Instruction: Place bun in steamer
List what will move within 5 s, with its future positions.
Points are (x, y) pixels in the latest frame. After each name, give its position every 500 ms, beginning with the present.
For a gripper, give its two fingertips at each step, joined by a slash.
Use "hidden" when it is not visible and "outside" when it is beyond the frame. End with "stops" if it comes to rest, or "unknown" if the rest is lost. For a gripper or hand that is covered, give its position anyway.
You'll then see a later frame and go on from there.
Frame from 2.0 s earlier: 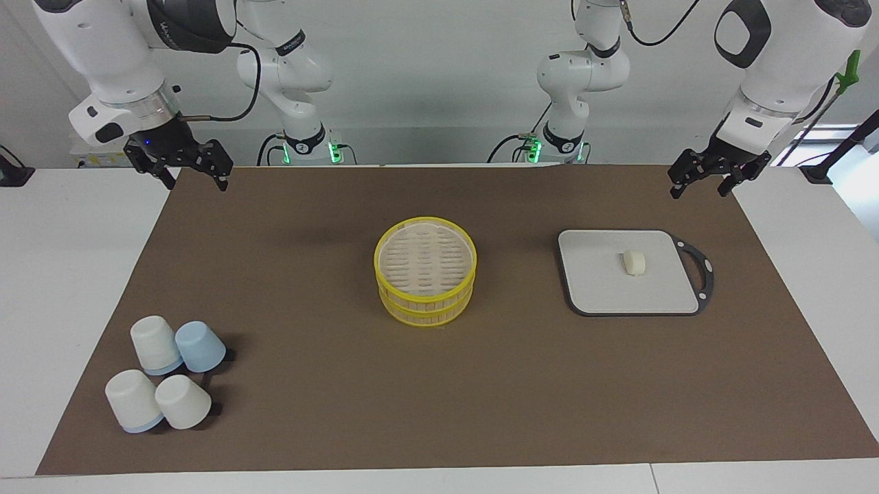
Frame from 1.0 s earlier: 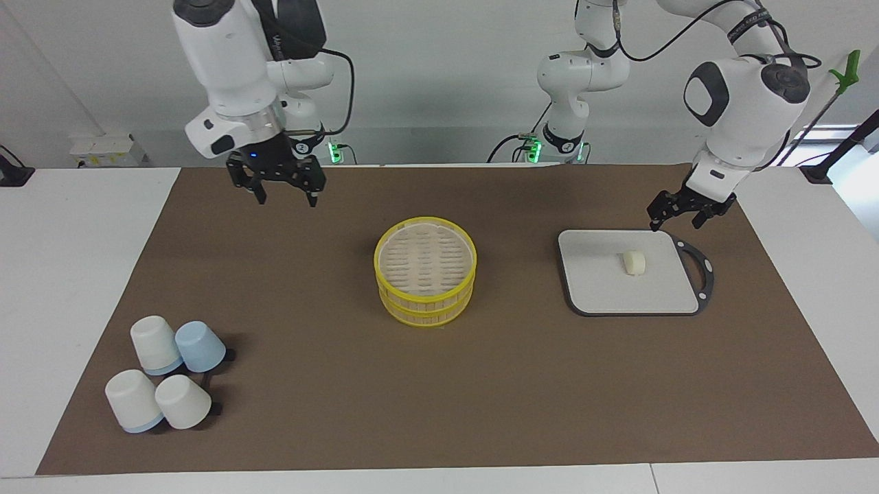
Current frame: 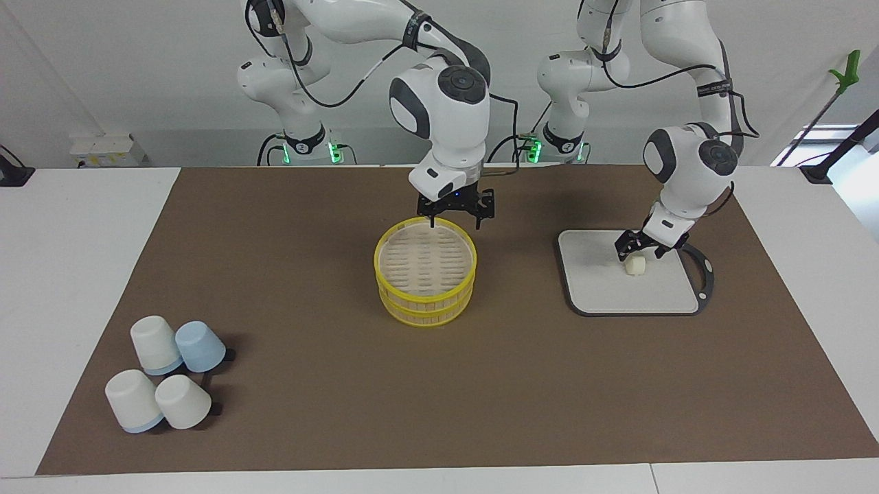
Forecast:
yellow-rimmed steamer lid: (426, 262) (426, 262) (426, 262) (424, 260) (403, 253) (338, 259) (266, 278) stops
small white bun: (635, 262) (635, 262) (635, 262) (635, 262) (635, 262) (635, 262) (635, 262) (636, 264) (631, 260) (527, 251) (456, 263)
robot's left gripper: (623, 260)/(657, 257) (624, 262)/(648, 259) (627, 262)/(644, 260) (641, 256)/(660, 254) (644, 248)/(663, 246) (628, 260)/(653, 256) (619, 259)/(649, 255) (627, 260)/(637, 258) (633, 256)/(638, 254) (515, 243)/(521, 241) (437, 261)/(443, 259)
robot's right gripper: (433, 225)/(474, 227) (442, 241)/(481, 243) (451, 249)/(488, 251) (461, 255)/(475, 256) (463, 253)/(467, 253) (384, 253)/(388, 253) (313, 269)/(318, 268) (319, 267)/(323, 267) stops

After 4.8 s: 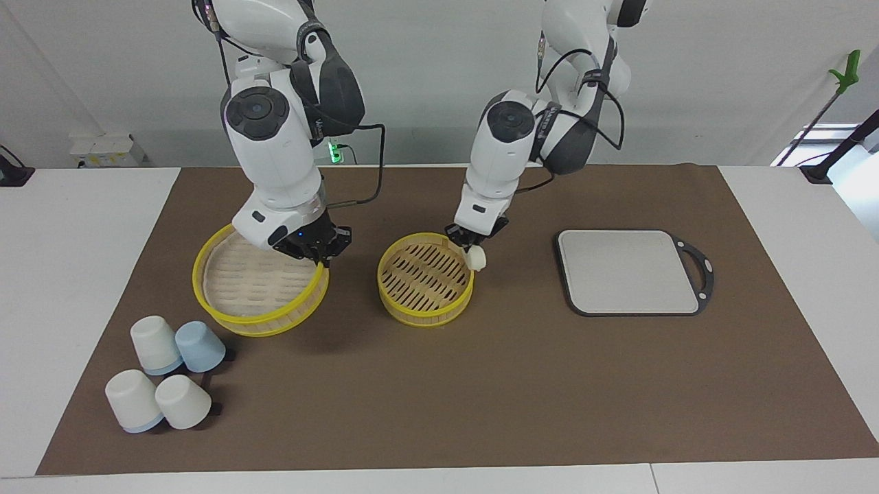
yellow-rimmed steamer lid: (261, 276) (261, 276) (266, 274) (274, 273) (339, 256) (398, 255) (421, 261) stops
small white bun: (475, 257) (433, 270) (428, 272) (426, 273) (426, 273) hidden hidden hidden hidden hidden hidden
robot's left gripper: (467, 252)/(473, 250) (424, 266)/(429, 264) (413, 270)/(428, 266) (441, 260)/(477, 245) (580, 233)/(618, 219) (681, 196)/(721, 190) (664, 166)/(709, 160) (670, 147)/(715, 143) (675, 166)/(720, 162) stops
robot's right gripper: (320, 265)/(325, 265) (321, 265)/(325, 264) (323, 263)/(328, 263) (328, 266)/(333, 266) (397, 252)/(402, 252) (462, 259)/(465, 259) (473, 265)/(477, 265) (471, 269)/(474, 269) (472, 267)/(475, 267) (472, 265)/(476, 266) (464, 263)/(481, 264)

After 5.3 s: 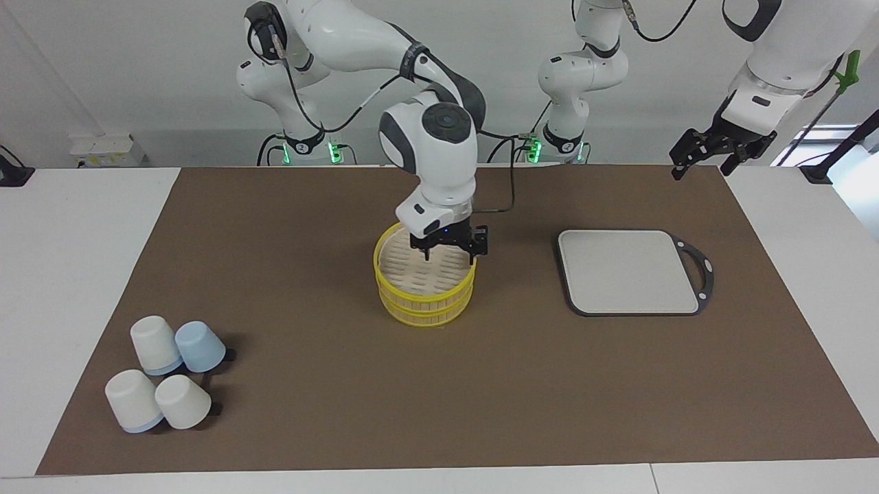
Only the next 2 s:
robot's right gripper: (430, 259)/(469, 263) (302, 234)/(352, 230) (207, 228)/(258, 223) (199, 215)/(247, 213) (191, 216)/(240, 215)

